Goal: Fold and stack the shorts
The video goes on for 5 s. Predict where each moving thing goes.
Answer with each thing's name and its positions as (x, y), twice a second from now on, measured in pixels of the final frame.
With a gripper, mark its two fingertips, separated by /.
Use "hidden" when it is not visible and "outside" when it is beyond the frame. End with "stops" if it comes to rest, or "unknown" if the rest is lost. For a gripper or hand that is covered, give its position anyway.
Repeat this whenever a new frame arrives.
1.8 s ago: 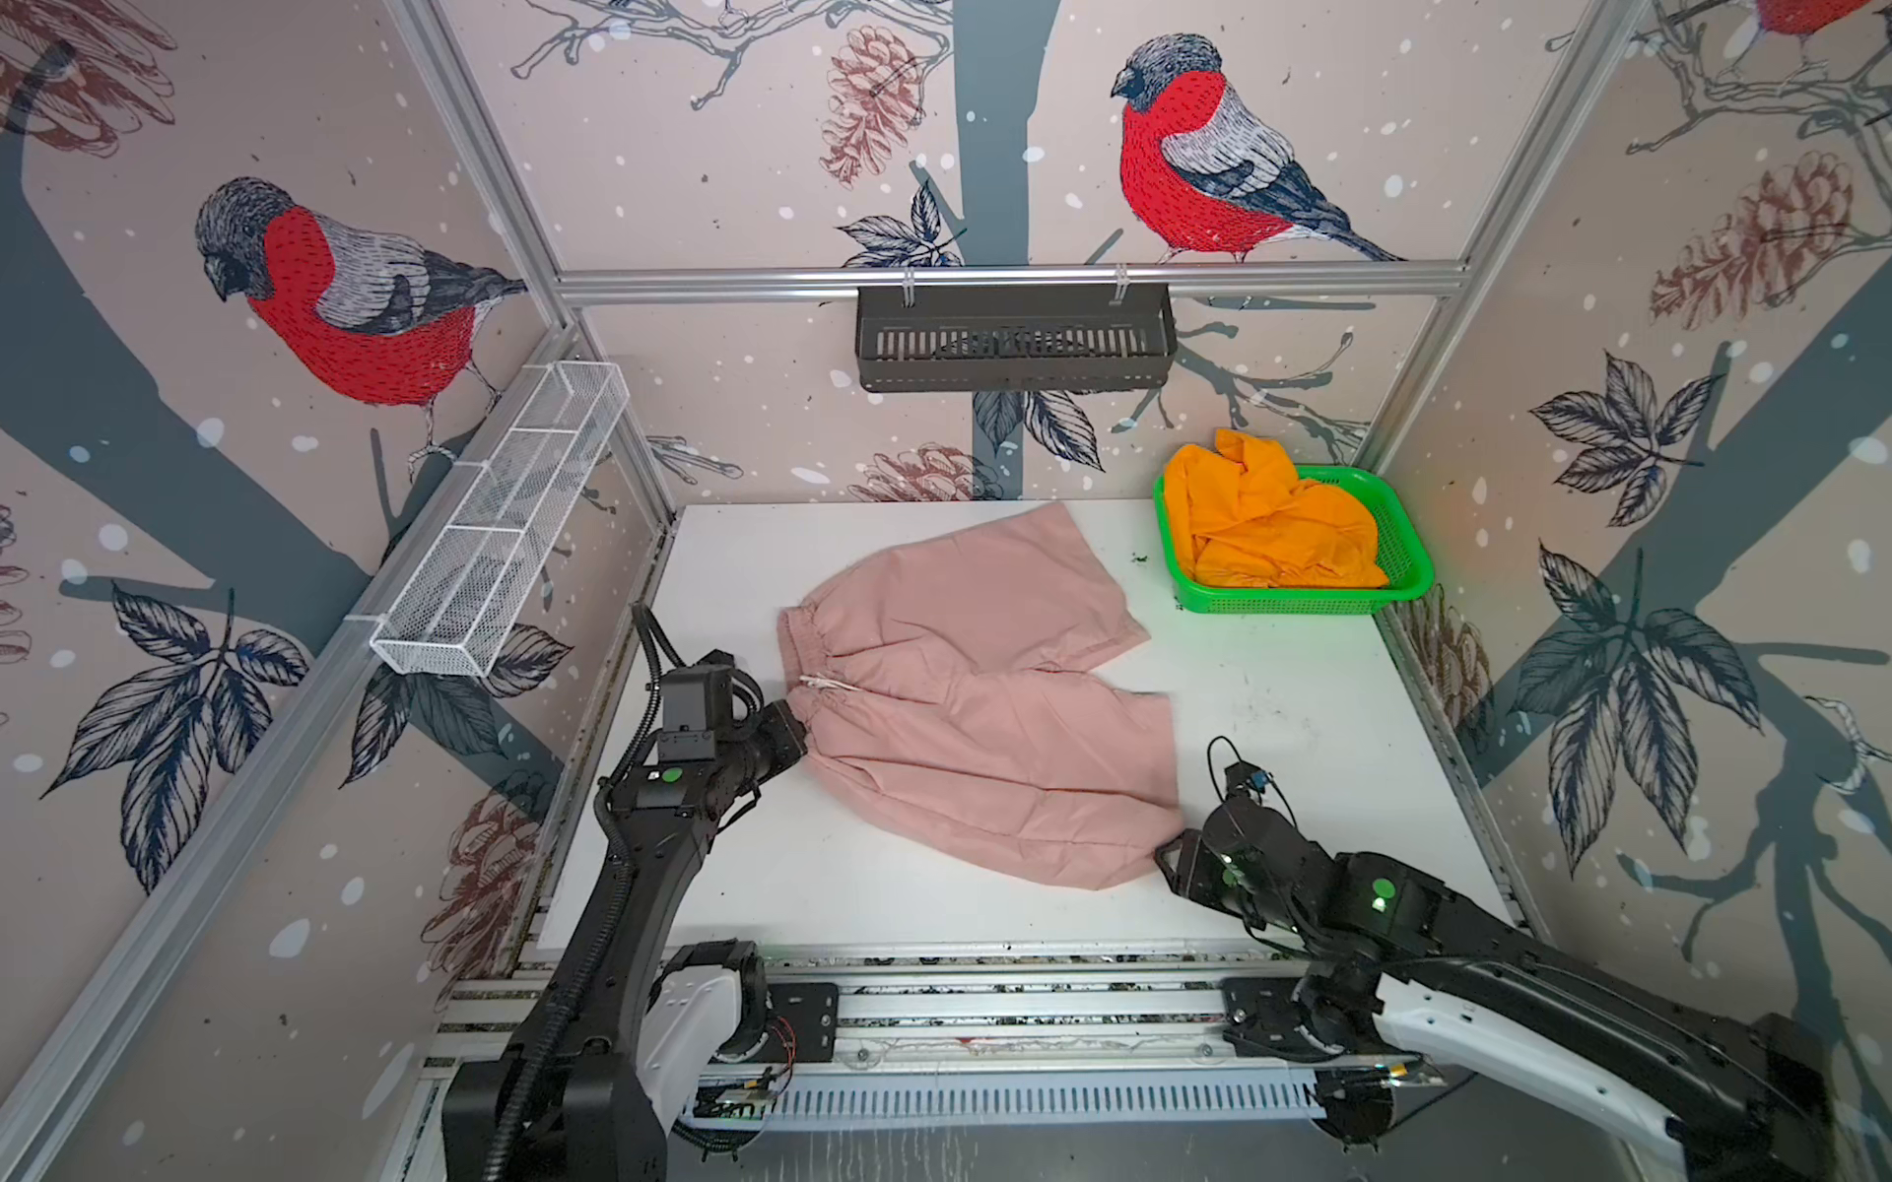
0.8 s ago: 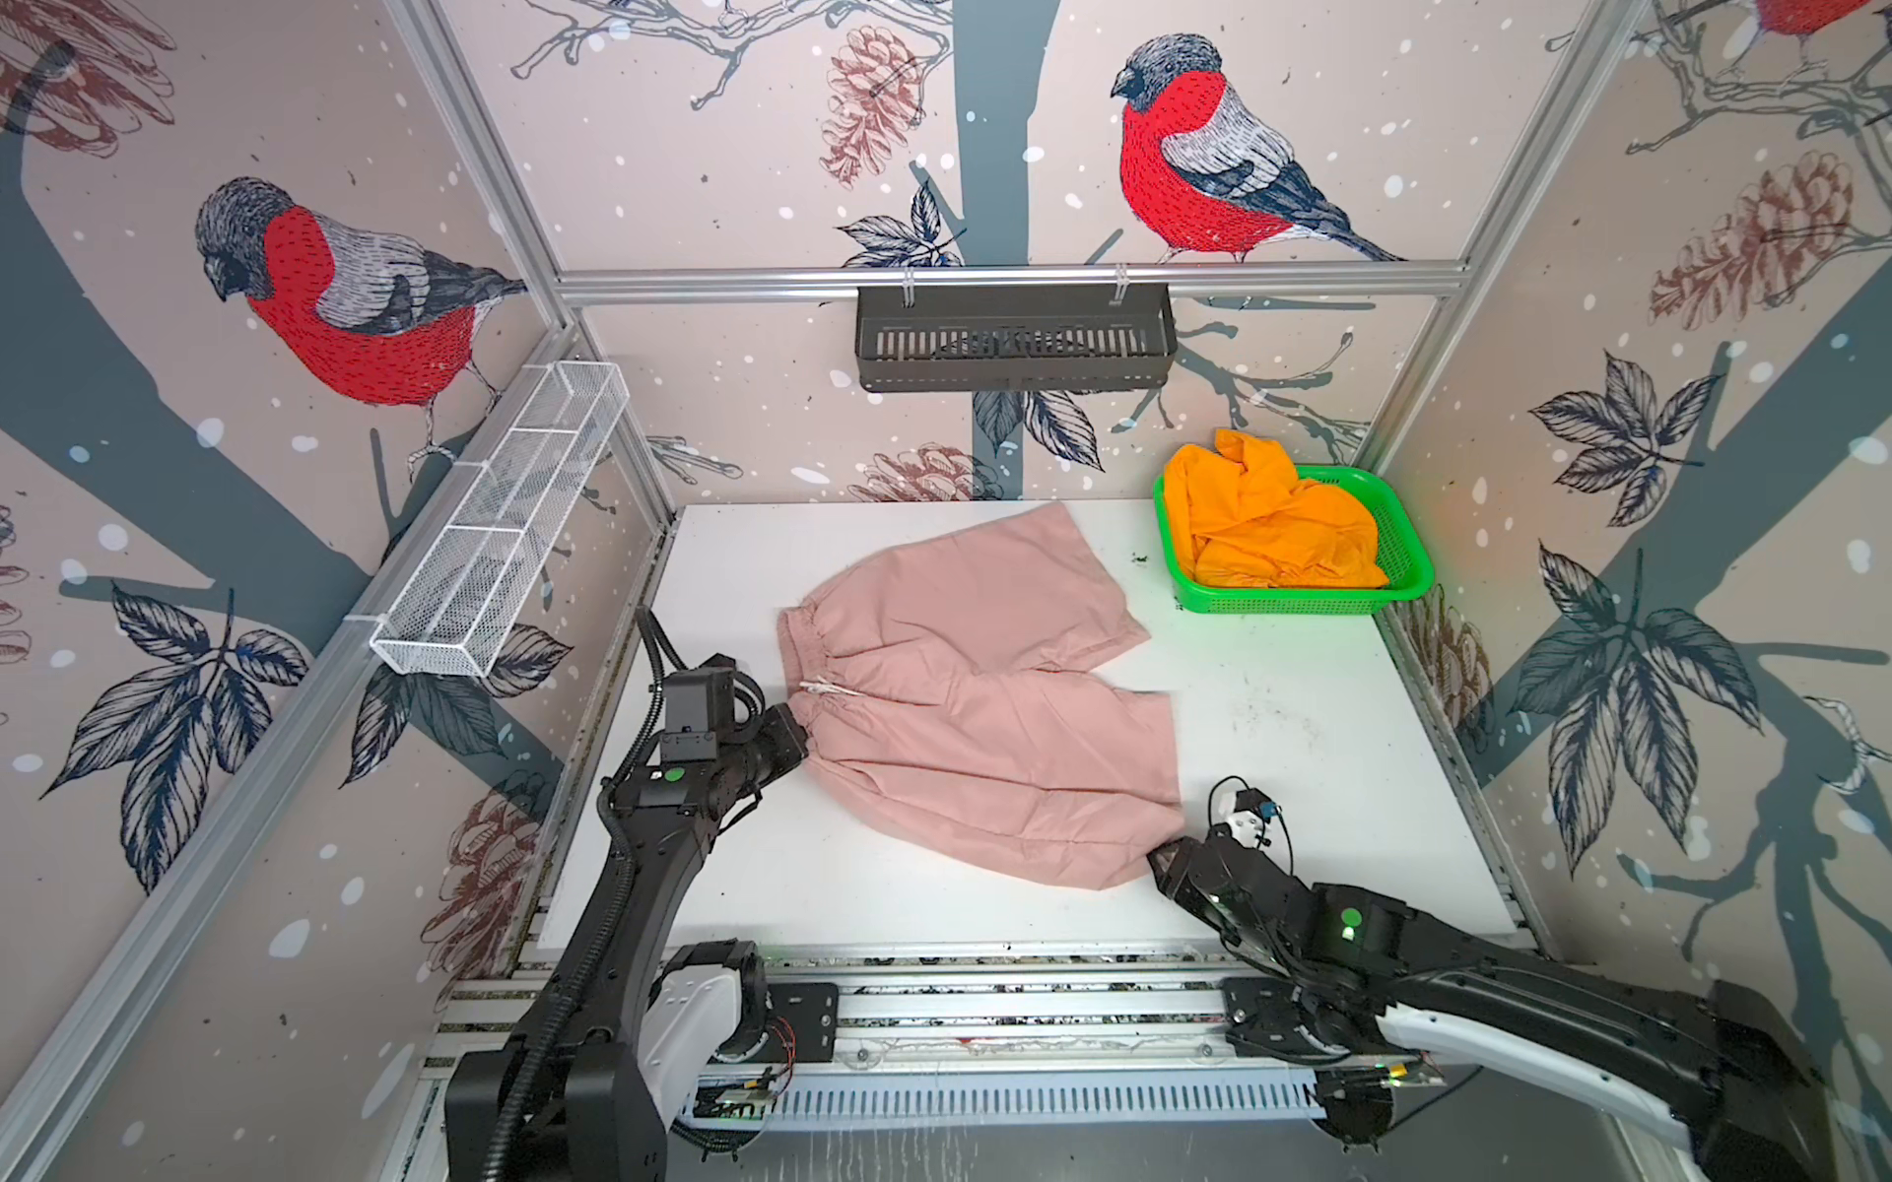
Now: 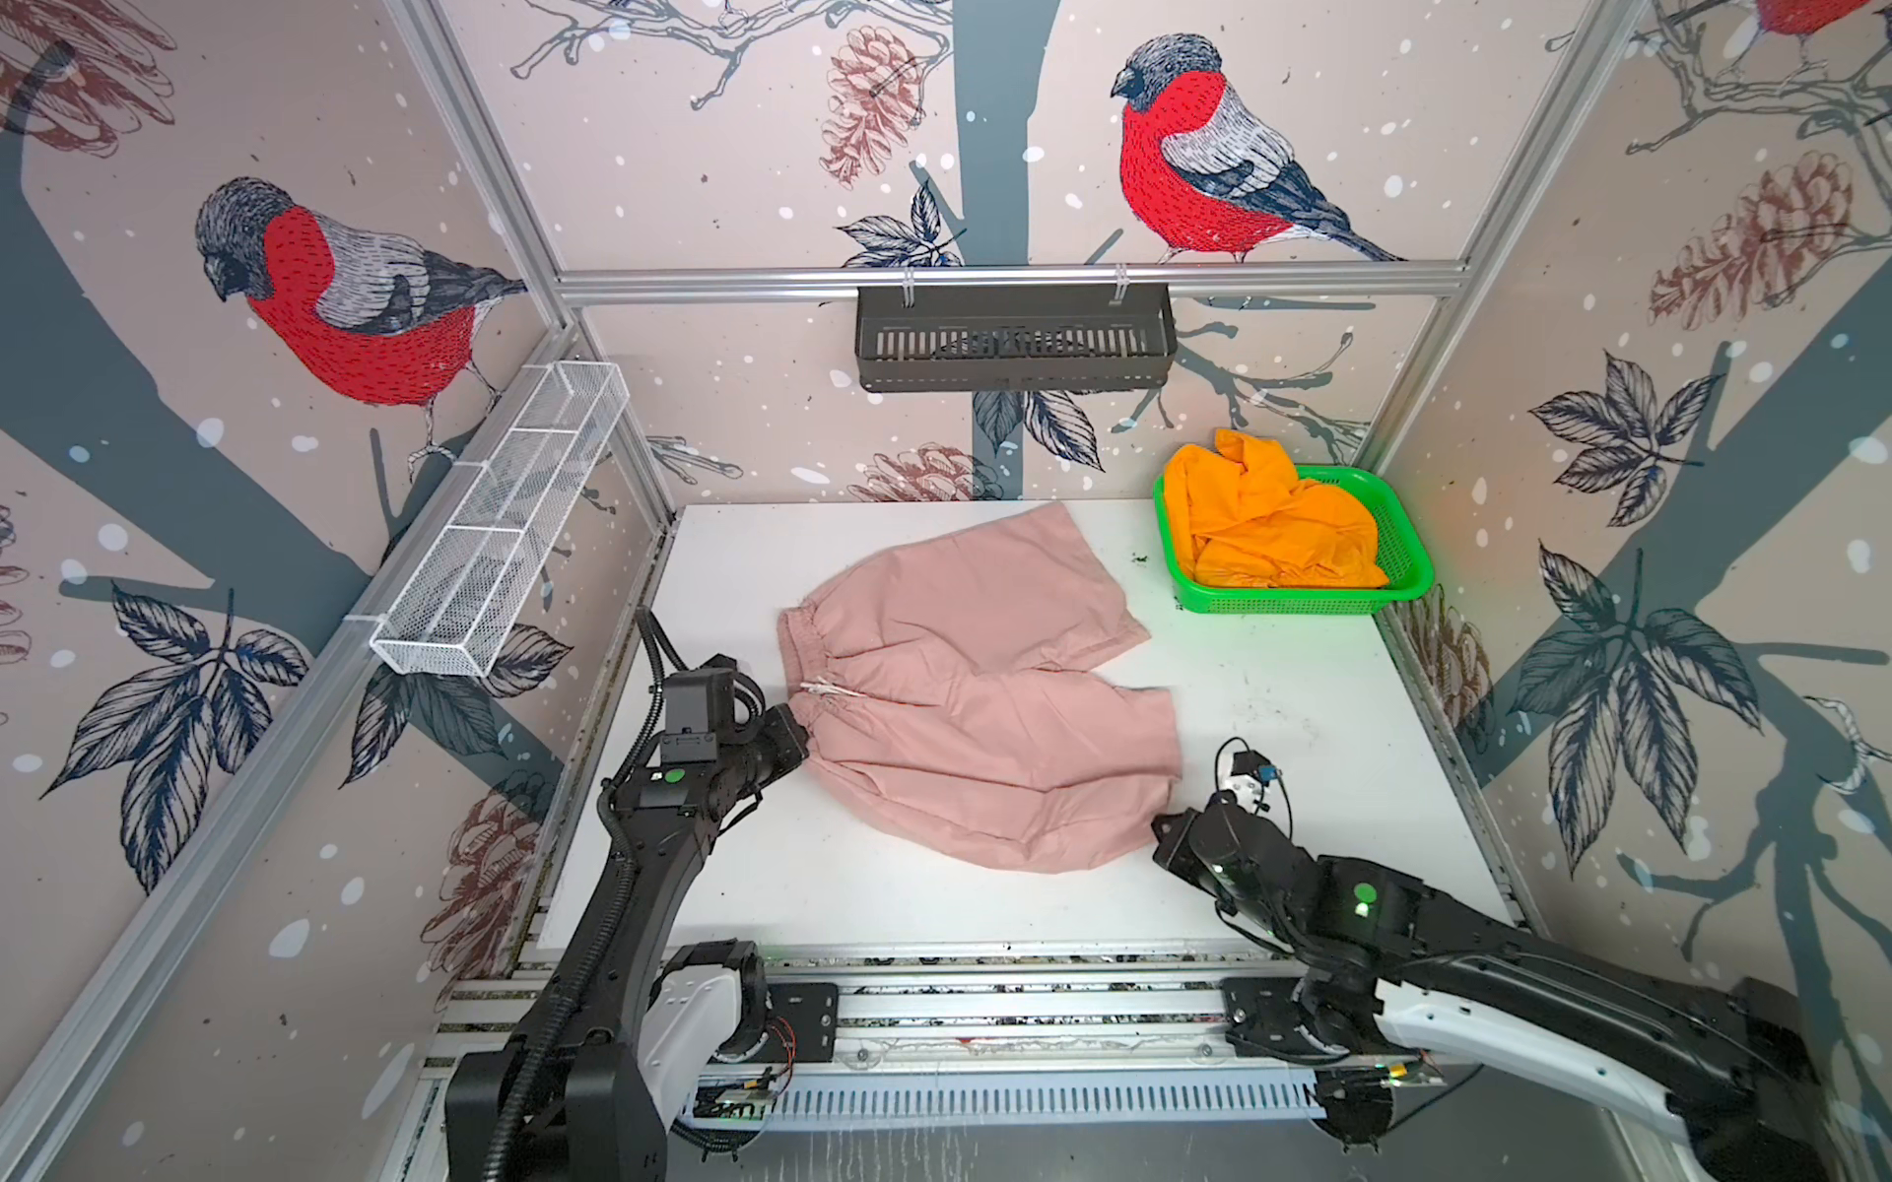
pink shorts: (984, 691) (1005, 658) (1010, 654) (1012, 655) (1011, 655) (999, 650) (993, 644) (993, 645) (995, 656) (1004, 685) (1008, 711)
robot's left gripper: (803, 734)/(806, 732) (795, 705)/(798, 704) (793, 736)/(797, 734) (800, 695)/(803, 694) (805, 667)/(808, 665) (800, 665)/(803, 663) (762, 638)/(821, 605) (818, 624)/(875, 598) (851, 625)/(903, 603) (863, 662)/(917, 646) (848, 642)/(908, 628)
robot's right gripper: (1151, 825)/(1151, 825) (1235, 755)/(1235, 755) (1255, 743)/(1255, 743) (1248, 632)/(1248, 632) (1189, 566)/(1189, 567) (1154, 557)/(1154, 557) (1105, 539)/(1133, 541) (1133, 584)/(1170, 587) (1134, 658)/(1168, 660) (1148, 738)/(1169, 742) (1176, 690)/(1216, 704)

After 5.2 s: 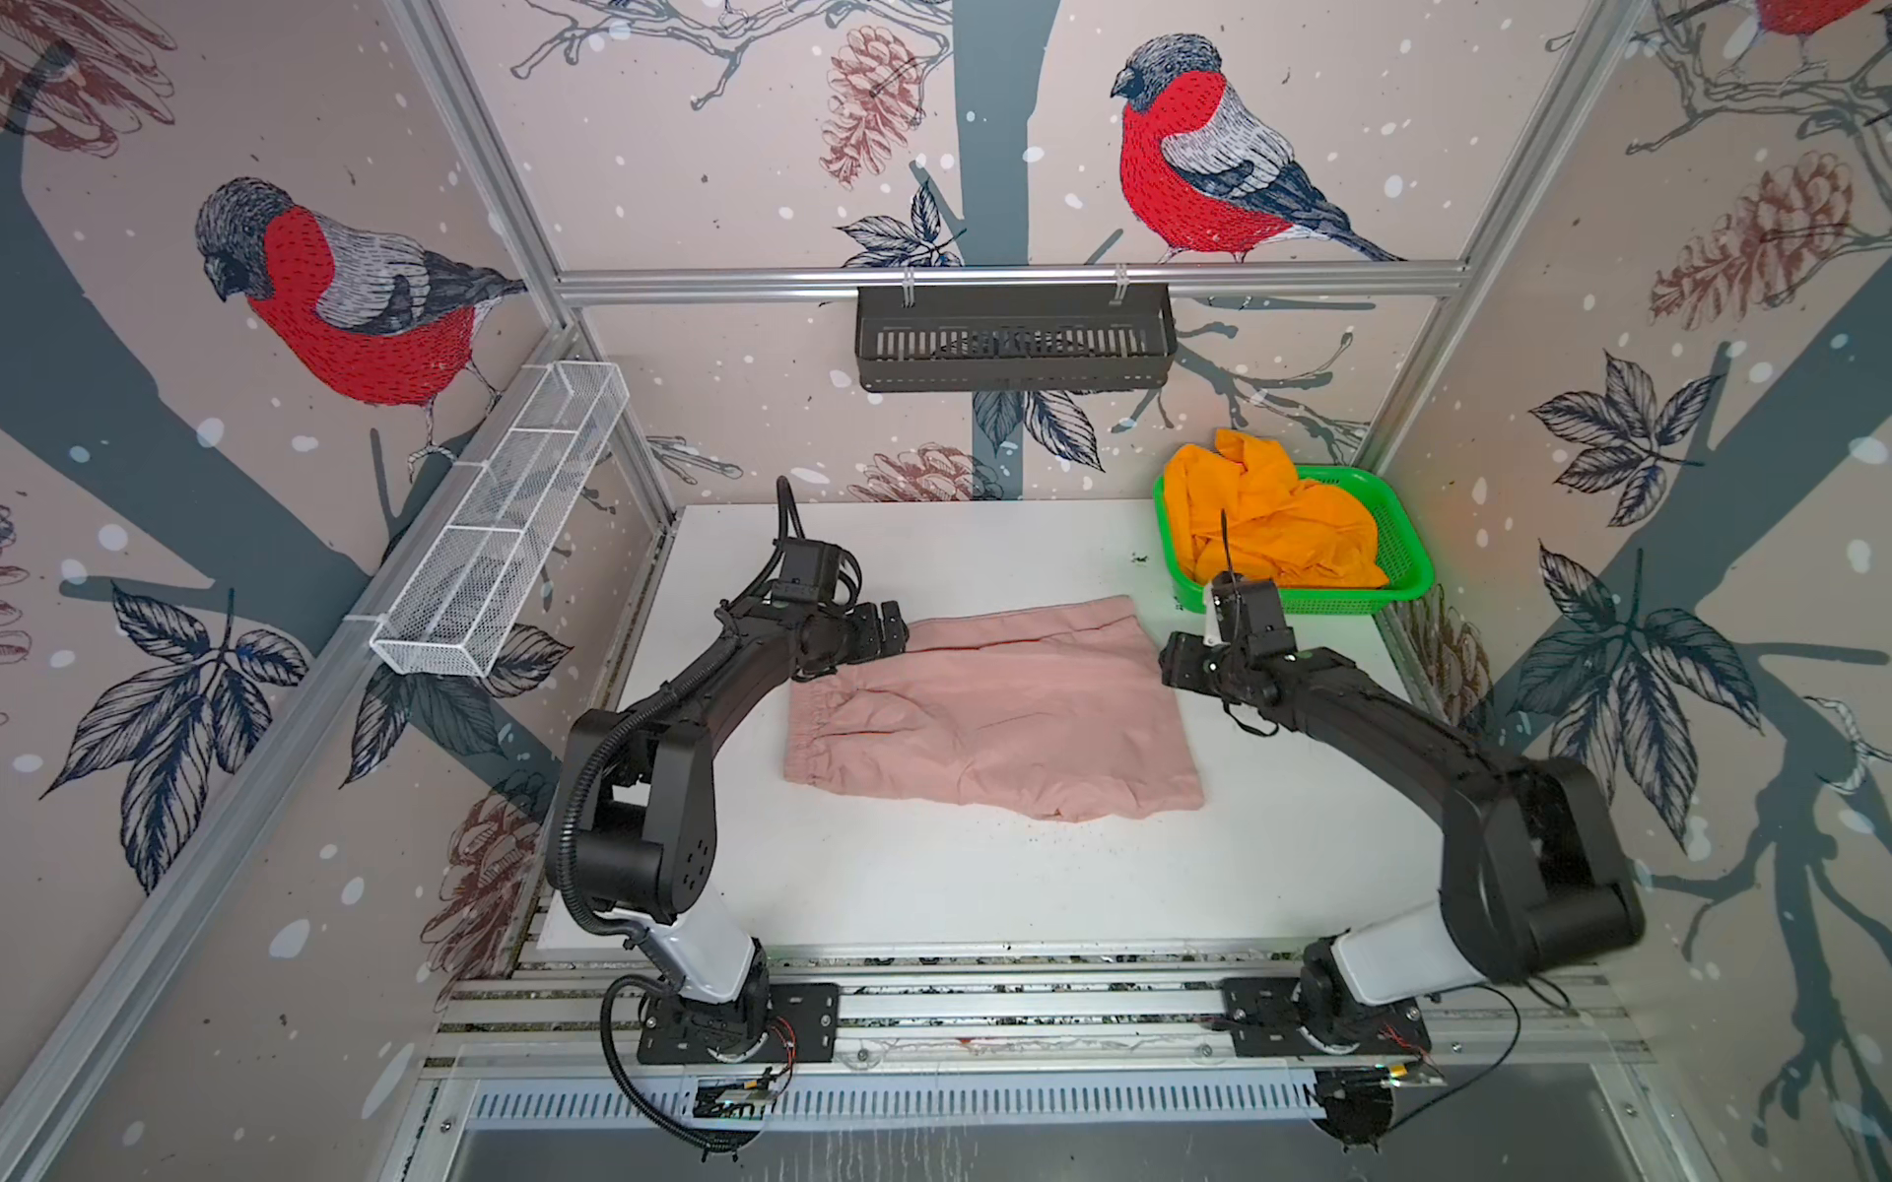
robot's left gripper: (845, 649)/(906, 634) (811, 688)/(871, 665) (812, 691)/(871, 668) (798, 696)/(860, 676) (795, 655)/(859, 633) (829, 735)/(887, 707) (832, 740)/(888, 713) (825, 733)/(883, 708) (834, 673)/(891, 652) (846, 676)/(900, 659) (883, 684)/(937, 673)
robot's right gripper: (1161, 655)/(1201, 665) (1128, 635)/(1160, 638) (1140, 618)/(1140, 618) (1131, 587)/(1139, 587) (1151, 607)/(1190, 610) (1164, 756)/(1199, 766) (1176, 732)/(1176, 732) (1177, 733)/(1214, 742) (1107, 721)/(1123, 722) (1111, 763)/(1129, 765) (1174, 734)/(1204, 747)

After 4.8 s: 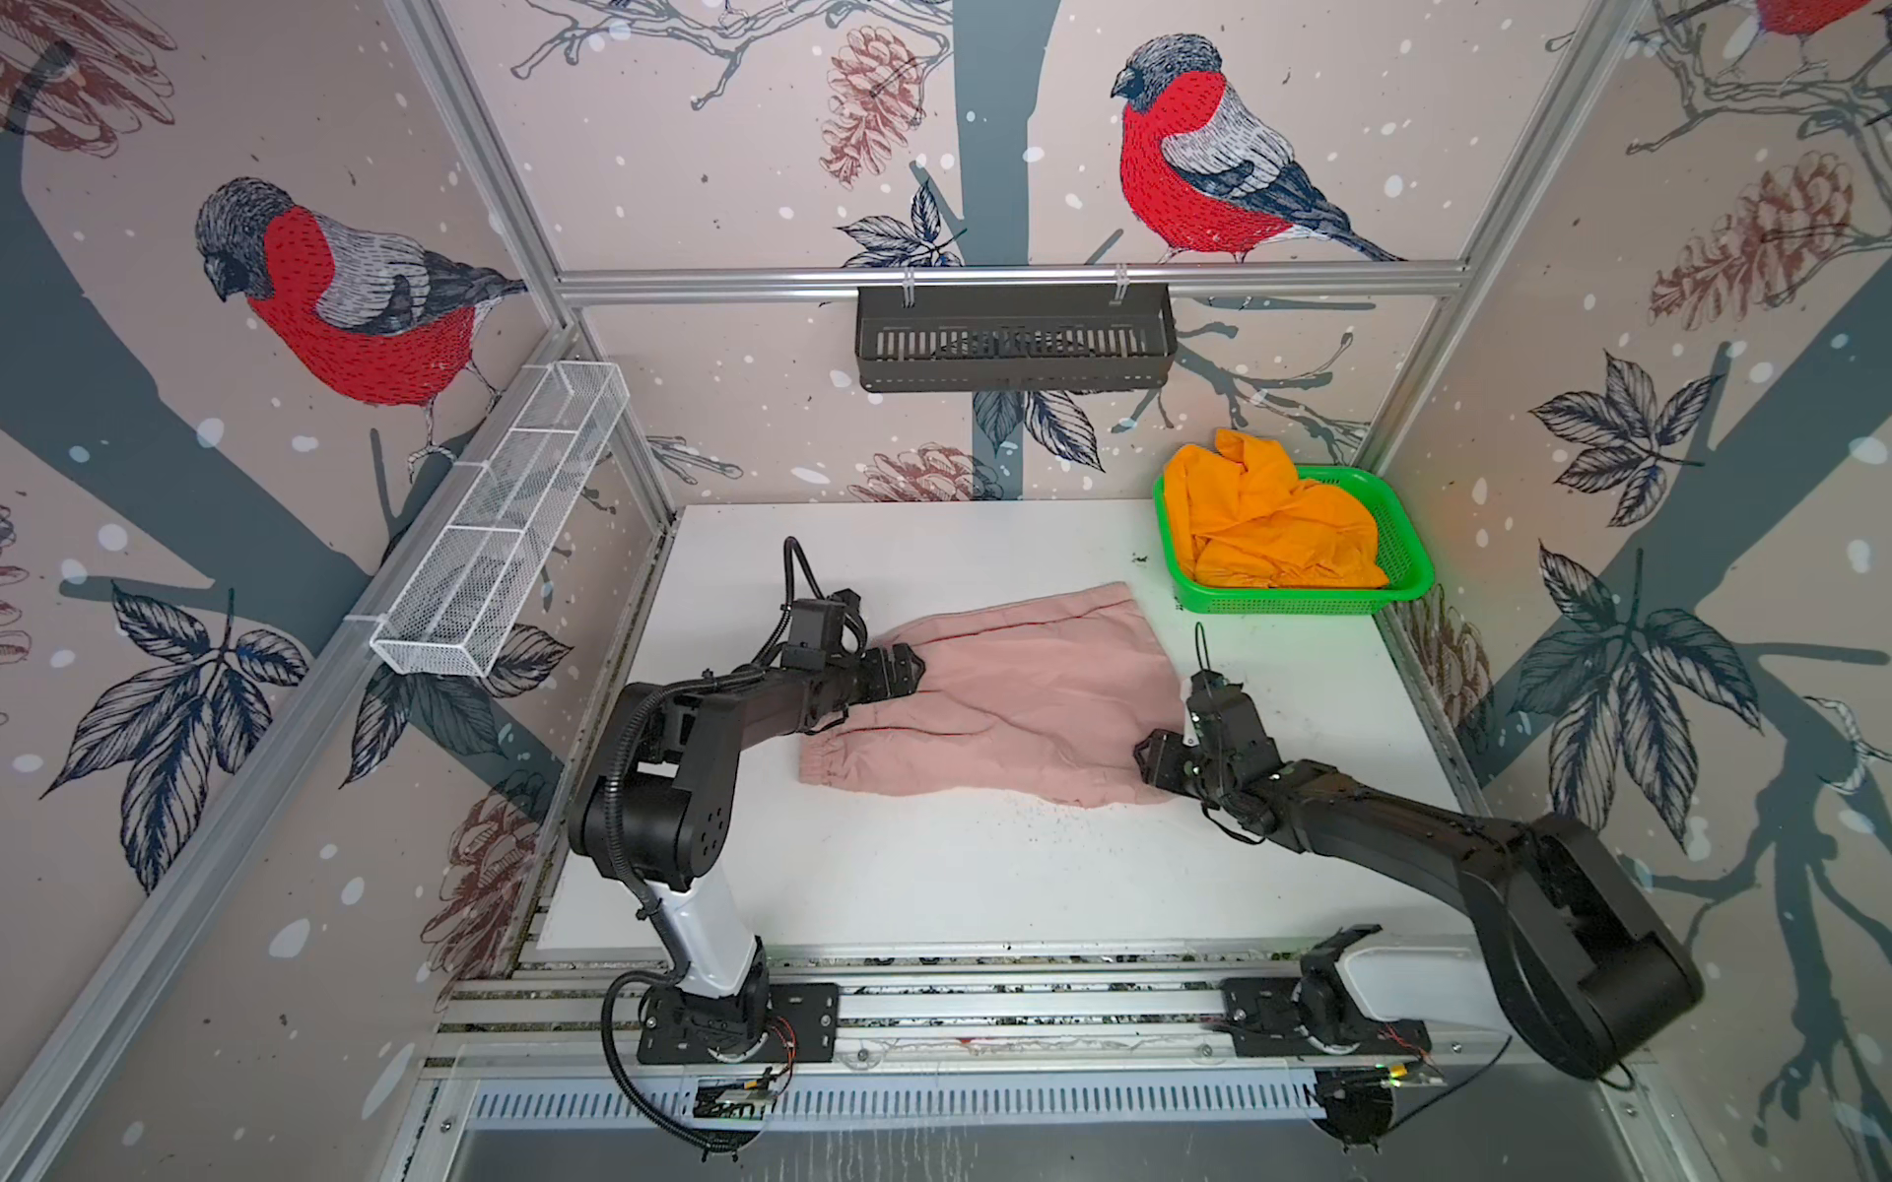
pink shorts: (1008, 700) (1016, 707) (1024, 712) (1032, 713) (1049, 719) (1055, 721) stops
robot's left gripper: (869, 681)/(923, 669) (870, 648)/(929, 636) (778, 610)/(854, 598) (764, 668)/(835, 647) (761, 666)/(831, 644) (709, 657)/(782, 631) (716, 694)/(783, 665) (735, 716)/(796, 683) (782, 759)/(826, 717) (837, 769)/(870, 729) (852, 763)/(885, 726)
robot's right gripper: (1136, 747)/(1164, 755) (1183, 685)/(1225, 696) (989, 715)/(1028, 693) (977, 774)/(1011, 751) (962, 769)/(1010, 721) (885, 844)/(909, 769) (894, 836)/(904, 767) (895, 806)/(897, 795) (905, 777)/(906, 775) stops

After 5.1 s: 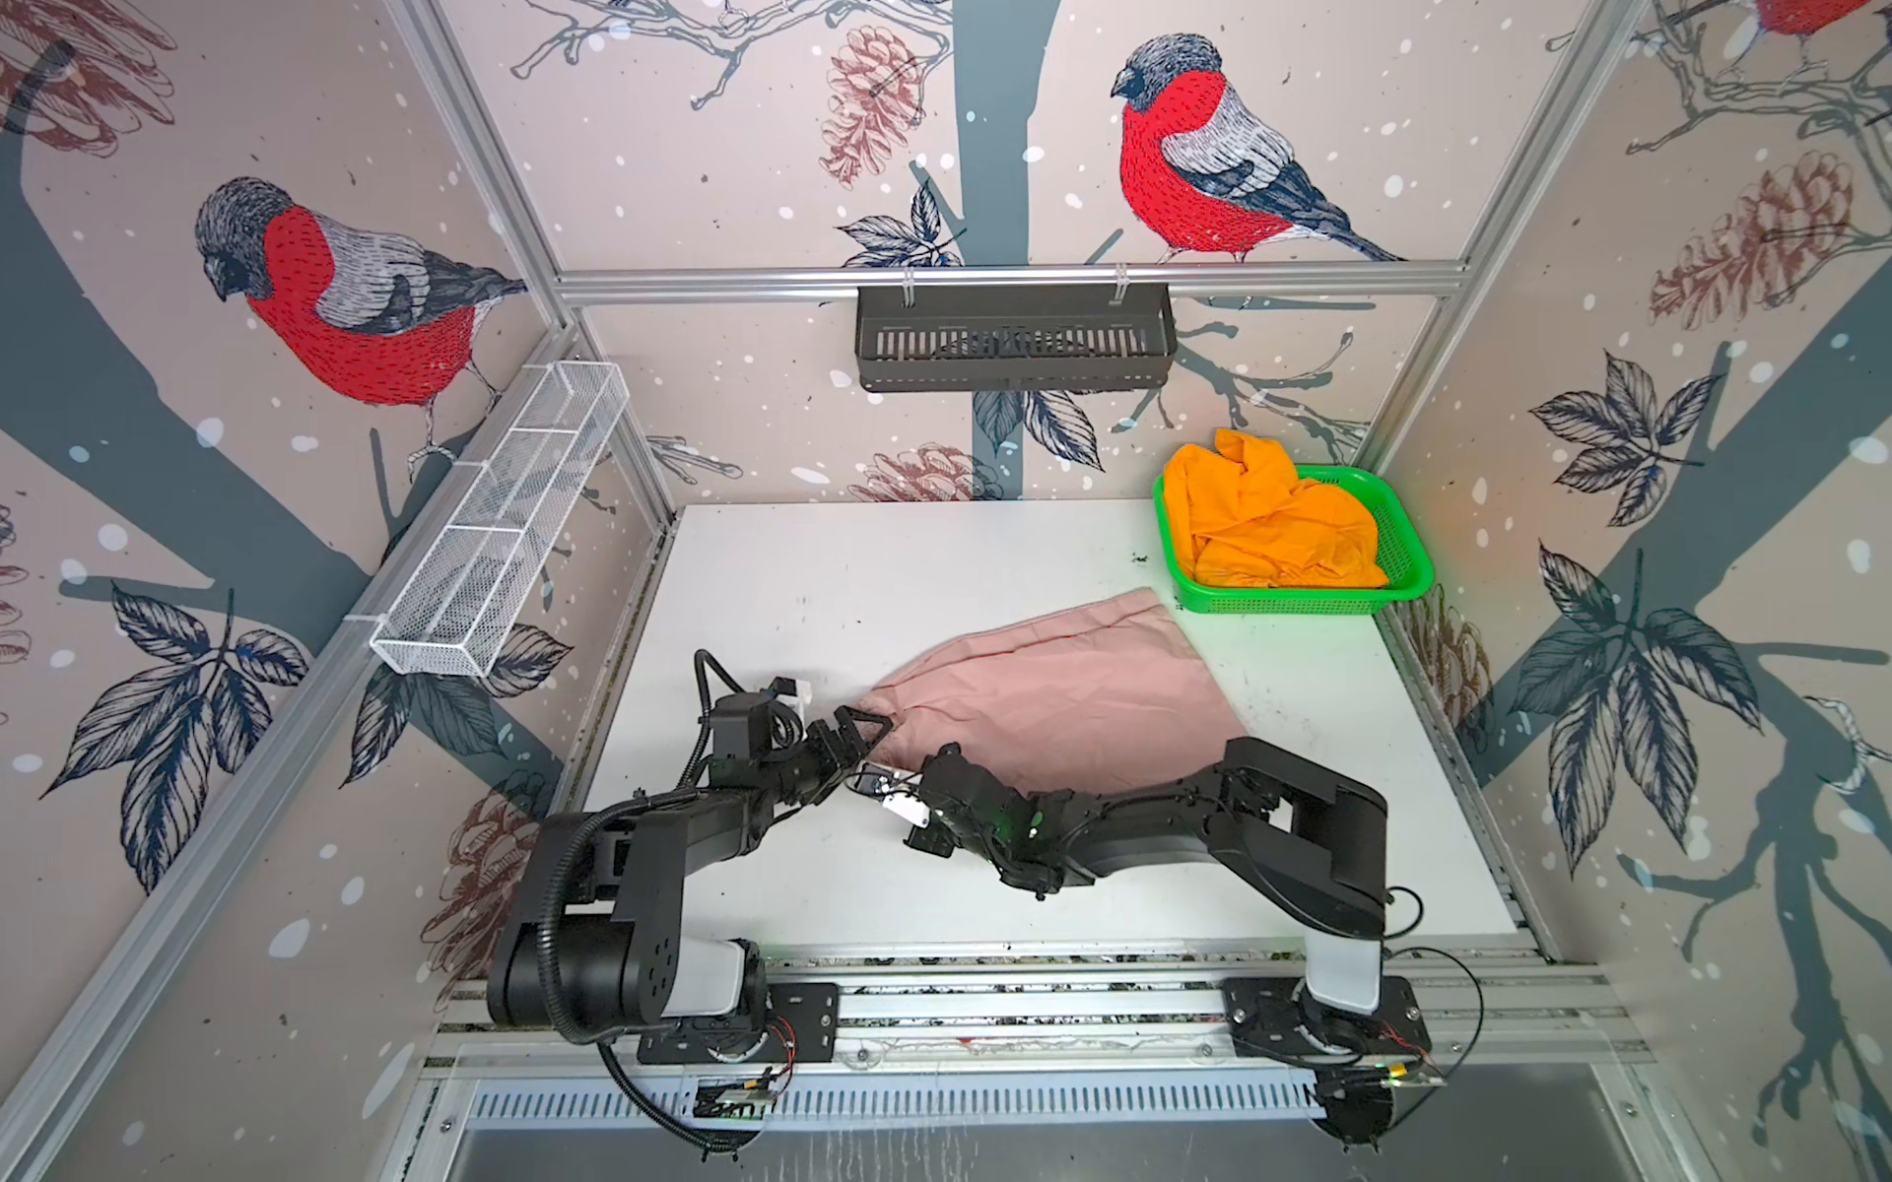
pink shorts: (1058, 706) (1061, 709) (1027, 702) (983, 695) (950, 691) (943, 691) stops
robot's left gripper: (858, 760)/(890, 725) (889, 752)/(893, 749) (873, 696)/(877, 693) (831, 655)/(836, 653) (807, 625)/(813, 623) (810, 623)/(817, 622) (812, 622)/(818, 621) (803, 623)/(810, 622) stops
robot's right gripper: (895, 785)/(896, 783) (894, 793)/(910, 760) (1002, 734)/(1004, 732) (926, 803)/(928, 800) (919, 723)/(929, 712) (902, 624)/(902, 624) (882, 621)/(889, 619) (902, 628)/(904, 627) (903, 634)/(903, 634) (898, 631)/(898, 631) (893, 650)/(893, 650)

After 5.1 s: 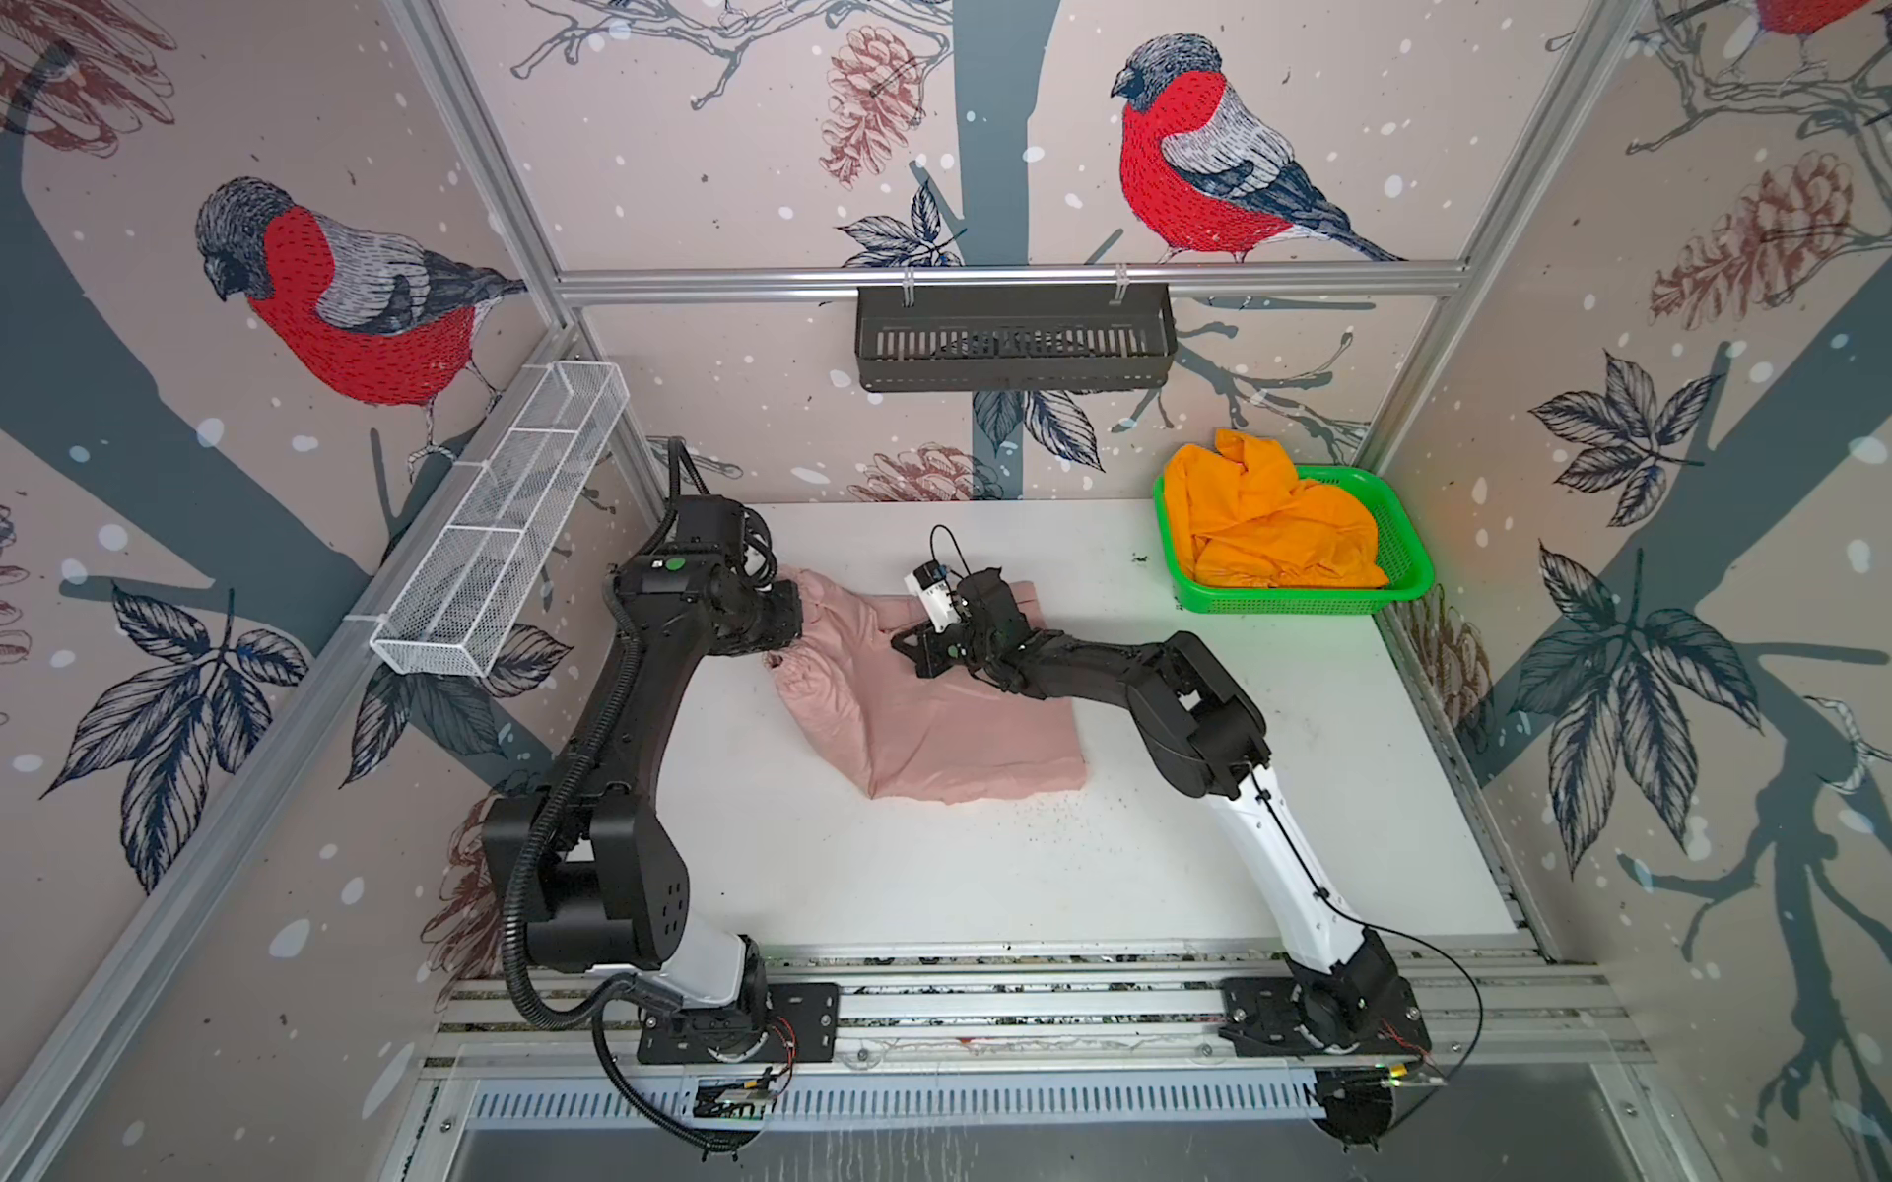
pink shorts: (928, 689) (923, 683) (909, 672) (888, 661) (899, 668) (923, 679) (943, 689) (948, 690) (954, 691) (966, 696) (990, 716)
robot's left gripper: (791, 630)/(797, 628) (789, 633)/(796, 632) (783, 606)/(790, 604) (777, 595)/(784, 594) (812, 597)/(819, 596) (860, 609)/(867, 609) (938, 637)/(945, 637) (976, 672)/(1032, 681) (900, 601)/(970, 600) (866, 763)/(930, 746) (875, 747)/(937, 733)
robot's right gripper: (895, 641)/(895, 641) (890, 632)/(897, 630) (877, 710)/(877, 710) (819, 762)/(819, 762) (899, 745)/(906, 737) (987, 792)/(987, 792) (975, 796)/(975, 796) (975, 816)/(996, 794) (1044, 718)/(1077, 697) (970, 625)/(1003, 594) (1024, 672)/(1038, 663)

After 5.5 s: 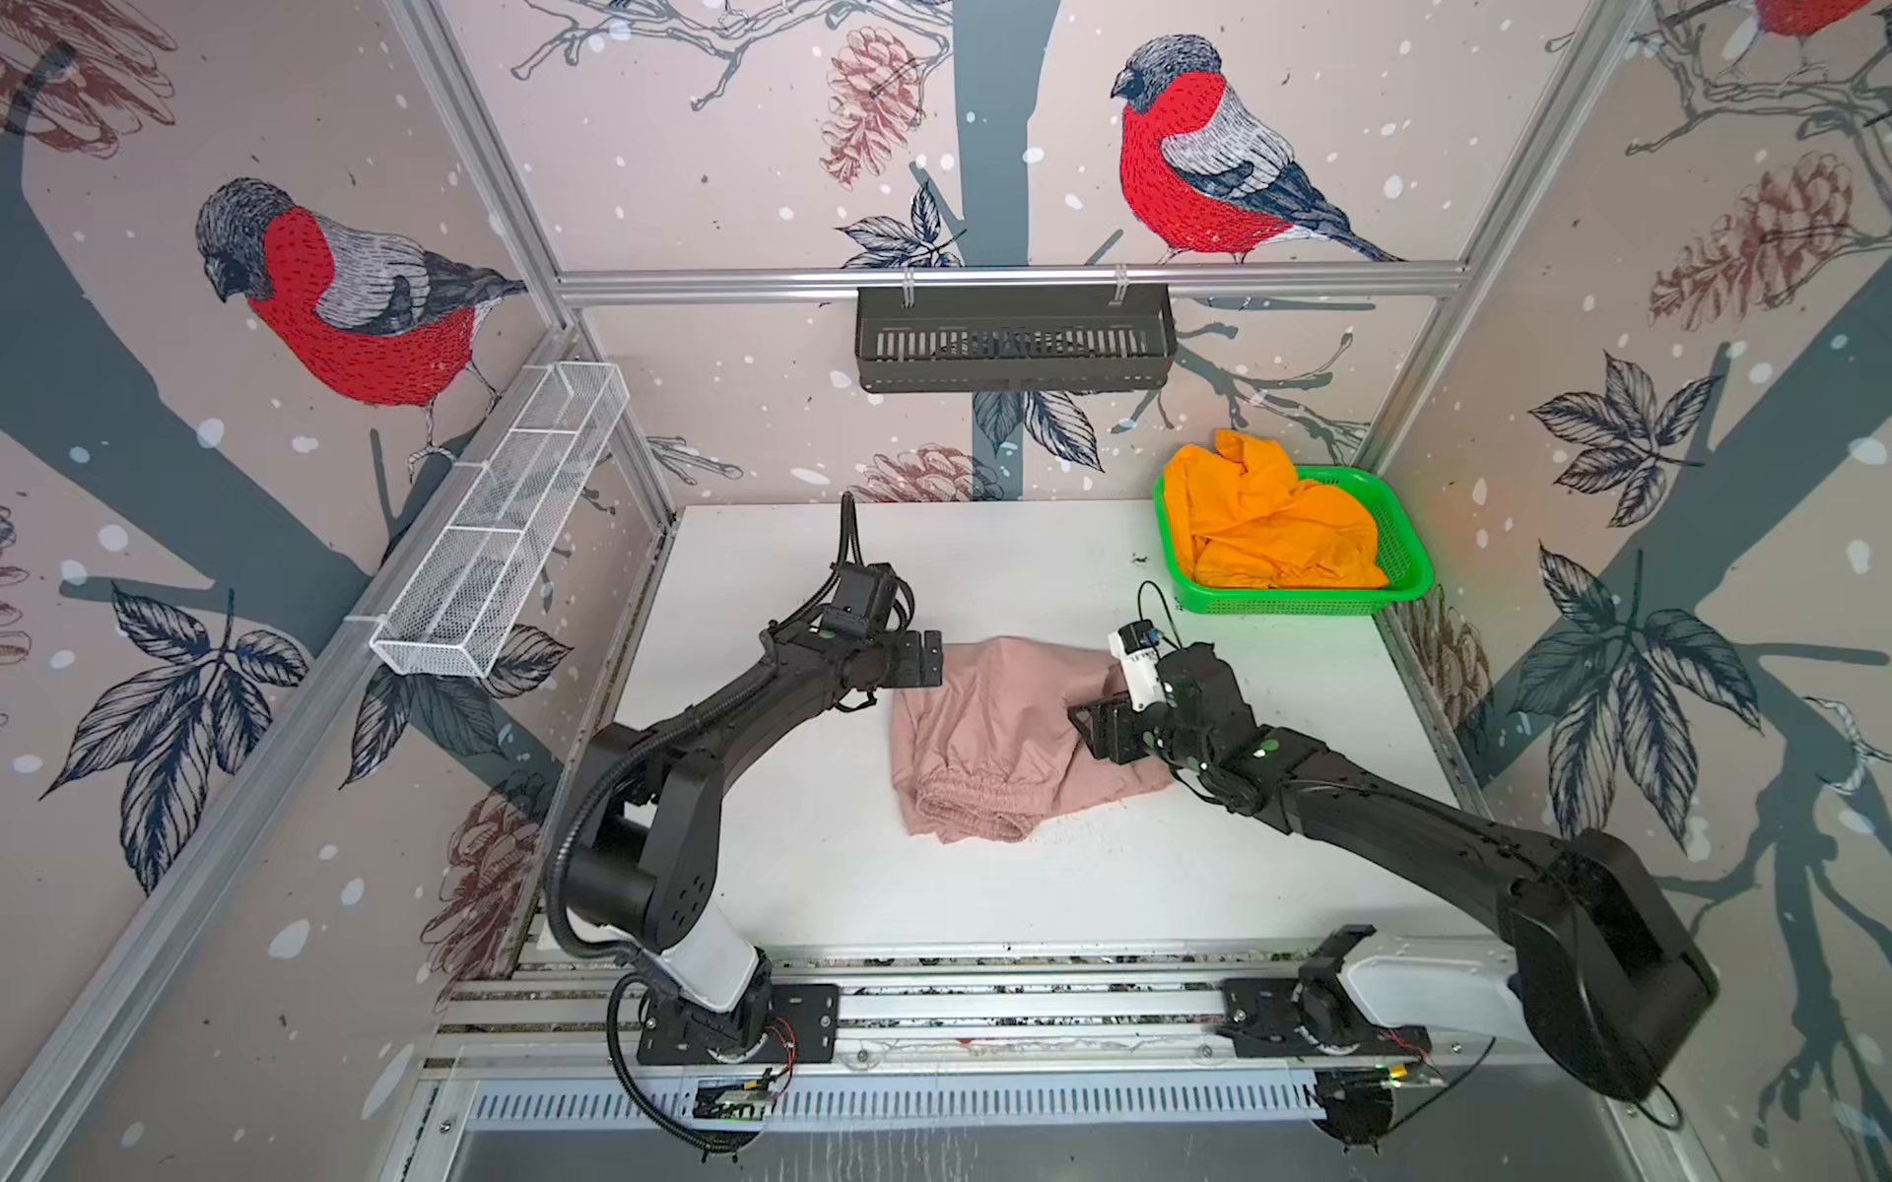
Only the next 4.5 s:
robot's left gripper: (876, 662)/(941, 659) (896, 785)/(943, 771) (906, 791)/(948, 774) (917, 788)/(937, 781) (922, 794)/(923, 794) (924, 758)/(928, 757) (933, 804)/(936, 803) (904, 753)/(965, 744) (948, 765)/(955, 764) (956, 722)/(1013, 728)
robot's right gripper: (1070, 711)/(1109, 700) (1055, 781)/(1088, 780) (1011, 814)/(1044, 815) (987, 809)/(1019, 803) (991, 825)/(1008, 817) (1002, 770)/(1005, 768) (1022, 810)/(1052, 781) (1051, 768)/(1079, 749) (1027, 799)/(1041, 789) (1082, 710)/(1120, 704)

